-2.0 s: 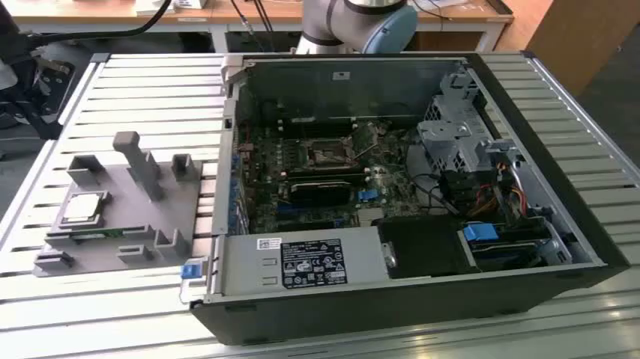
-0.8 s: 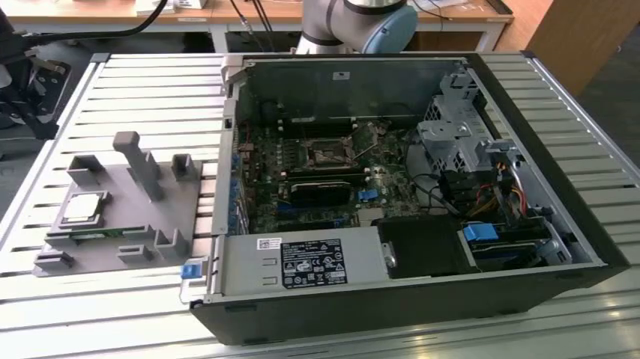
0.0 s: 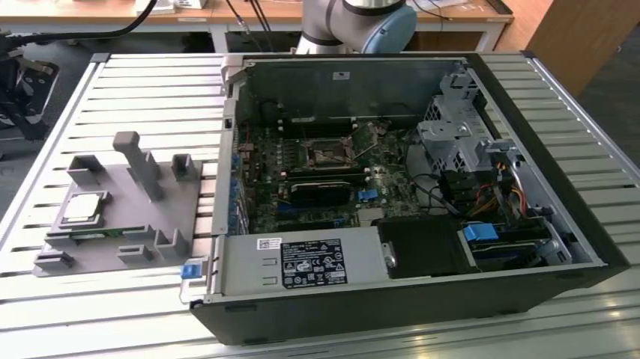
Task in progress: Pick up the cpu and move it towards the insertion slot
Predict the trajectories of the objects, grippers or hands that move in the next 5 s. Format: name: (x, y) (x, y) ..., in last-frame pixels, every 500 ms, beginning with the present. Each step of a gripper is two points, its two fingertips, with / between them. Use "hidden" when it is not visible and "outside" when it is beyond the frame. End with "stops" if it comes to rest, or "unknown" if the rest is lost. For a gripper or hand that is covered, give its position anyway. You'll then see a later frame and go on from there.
gripper: (38, 134)/(37, 134) (34, 134)/(33, 134) (39, 135)/(27, 136) (47, 138)/(22, 139) (59, 140)/(14, 143) (64, 142)/(11, 145) (66, 145)/(14, 148) (69, 148)/(17, 151) (71, 151)/(19, 154) (73, 154)/(22, 157) (76, 158)/(25, 161)

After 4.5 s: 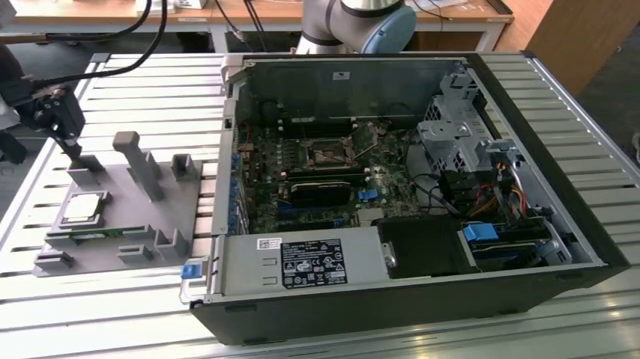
gripper: (73, 154)/(22, 157) (76, 158)/(25, 161) (78, 162)/(29, 164) (81, 166)/(32, 169) (83, 170)/(35, 172) (84, 173)/(37, 176) (85, 177)/(37, 180) (86, 179)/(35, 182) (87, 181)/(36, 184) (89, 185)/(40, 188) (92, 189)/(43, 192)

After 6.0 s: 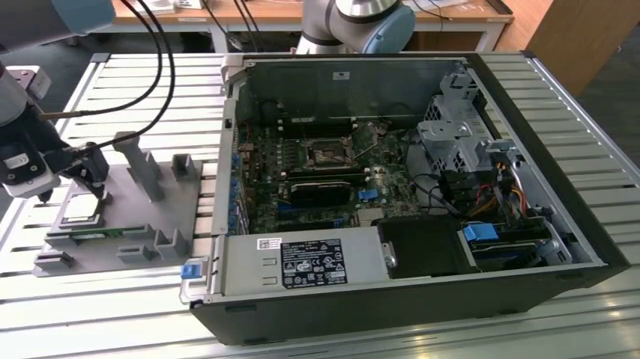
gripper: (97, 193)/(50, 196) (99, 195)/(52, 198) (100, 197)/(53, 200) (101, 199)/(54, 202) (103, 202)/(57, 205) (104, 204)/(58, 207) (101, 205)/(61, 208) (101, 206)/(61, 209) (99, 207)/(64, 209) stops

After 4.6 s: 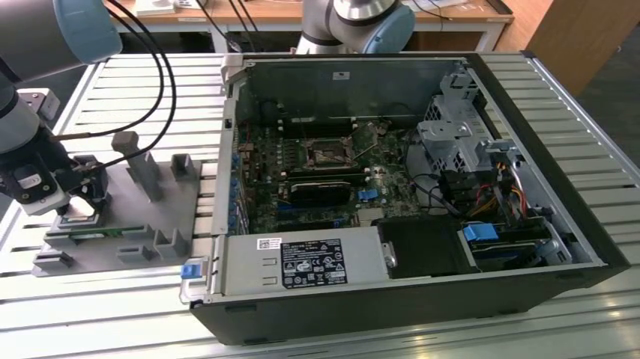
square silver CPU: (81, 206) (80, 206) (79, 205) (77, 203) (76, 201) (74, 200) (72, 198) (71, 196) (69, 194) stops
gripper: (97, 207)/(67, 210) (97, 207)/(67, 210) (96, 206)/(65, 208) (94, 204)/(64, 207) (92, 203)/(62, 205) (91, 201)/(60, 203) (89, 199)/(58, 201) (88, 198)/(56, 200) (87, 196)/(55, 198) stops

